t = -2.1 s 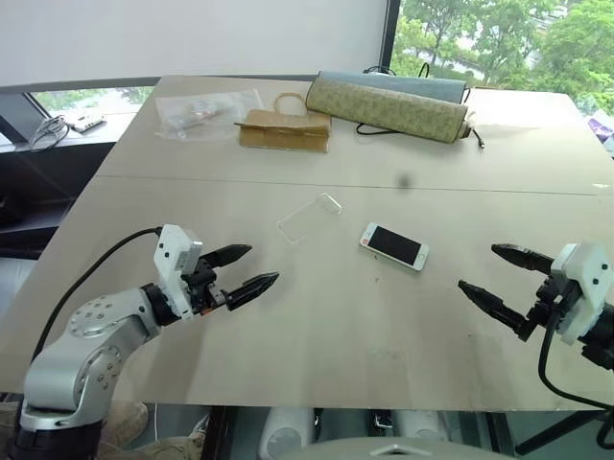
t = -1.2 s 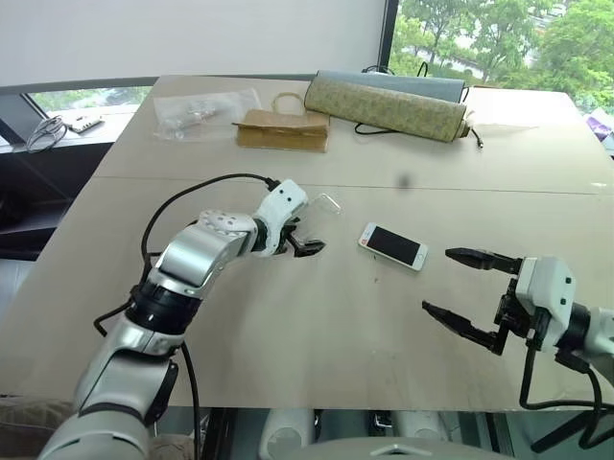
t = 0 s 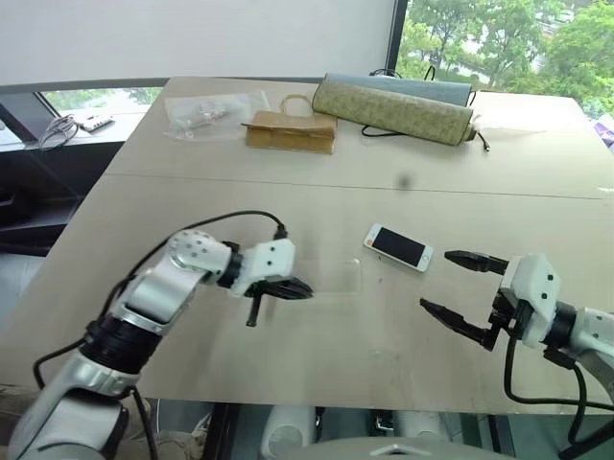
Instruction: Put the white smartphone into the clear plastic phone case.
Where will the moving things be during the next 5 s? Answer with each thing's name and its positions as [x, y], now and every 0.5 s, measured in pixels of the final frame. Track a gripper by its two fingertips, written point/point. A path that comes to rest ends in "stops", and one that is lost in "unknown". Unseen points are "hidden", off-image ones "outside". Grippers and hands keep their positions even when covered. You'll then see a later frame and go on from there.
clear plastic phone case: [325, 277] [352, 282] [359, 275] [357, 272] [357, 272] [357, 272] [357, 272] [357, 272] [359, 270] [353, 280] [351, 279]
white smartphone: [394, 246] [394, 246] [394, 246] [394, 246] [394, 246] [392, 245] [378, 237] [368, 250] [379, 267] [373, 281] [368, 282]
left gripper: [312, 291]/[313, 296] [338, 295]/[339, 299] [347, 276]/[346, 295] [342, 257]/[341, 302] [311, 258]/[324, 303] [288, 252]/[305, 295] [278, 254]/[298, 293] [271, 267]/[289, 305] [268, 274]/[284, 315] stops
right gripper: [444, 254]/[420, 301] [447, 250]/[420, 293] [446, 239]/[419, 280] [440, 227]/[416, 265] [424, 235]/[408, 273] [419, 236]/[402, 269] [405, 228]/[393, 262] [394, 238]/[388, 274] [403, 252]/[397, 287] [399, 267]/[394, 300] [391, 268]/[387, 310]

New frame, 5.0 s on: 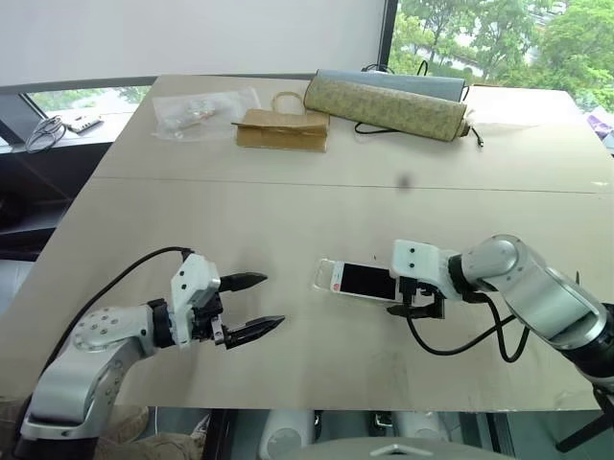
clear plastic phone case: [351, 279] [350, 281] [350, 281] [350, 281] [352, 282] [353, 283] [358, 285] [362, 285] stops
left gripper: [268, 277]/[285, 317] [284, 280]/[294, 305] [303, 283]/[305, 290] [311, 283]/[311, 287] [311, 283]/[311, 287] [312, 284]/[312, 288] [318, 282]/[318, 286] [323, 281]/[323, 285] stops
right gripper: [391, 268]/[387, 310] [372, 270]/[367, 298] [351, 270]/[351, 278] [341, 275]/[341, 279] [339, 276]/[339, 280] [338, 279]/[338, 283] [358, 264]/[358, 268] [405, 270]/[405, 274] [421, 291]/[421, 295] [416, 292]/[416, 296] [407, 288]/[407, 291]

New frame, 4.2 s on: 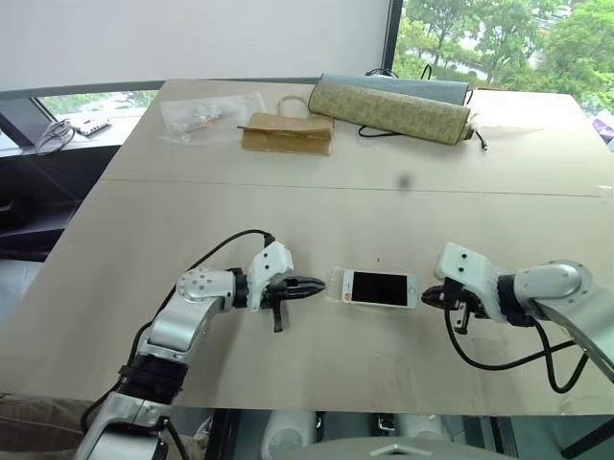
clear plastic phone case: [364, 286] [363, 283] [362, 281] [363, 275] [374, 267] [378, 271] [372, 278] stops
white smartphone: [379, 288] [372, 285] [366, 281] [363, 274] [374, 266] [378, 270] [372, 277] stops
left gripper: [325, 283]/[325, 287] [325, 282]/[325, 286] [324, 281]/[324, 284] [328, 281]/[328, 285] [339, 274]/[339, 277] [340, 274]/[340, 278] [317, 274]/[320, 285] [350, 275]/[350, 279] [356, 274]/[356, 278] stops
right gripper: [421, 295]/[421, 299] [412, 290]/[412, 294] [403, 286]/[403, 289] [398, 272]/[398, 276] [409, 261]/[409, 265] [414, 270]/[414, 274] [410, 274]/[410, 278] [418, 255]/[418, 259] [403, 260]/[403, 264] [395, 264]/[395, 268] [391, 267]/[391, 271]

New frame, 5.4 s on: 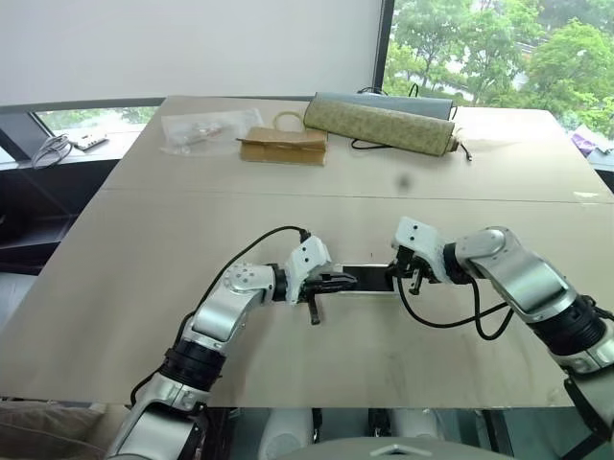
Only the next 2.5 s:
left gripper: [357, 279]/[357, 283] [357, 281]/[357, 285] [358, 283]/[358, 287] [355, 277]/[357, 283] [341, 243]/[352, 260] [317, 221]/[342, 253]
right gripper: [385, 270]/[385, 274] [390, 278]/[390, 282] [394, 286]/[394, 290] [400, 285]/[398, 291] [422, 261]/[406, 279] [455, 241]/[421, 268]

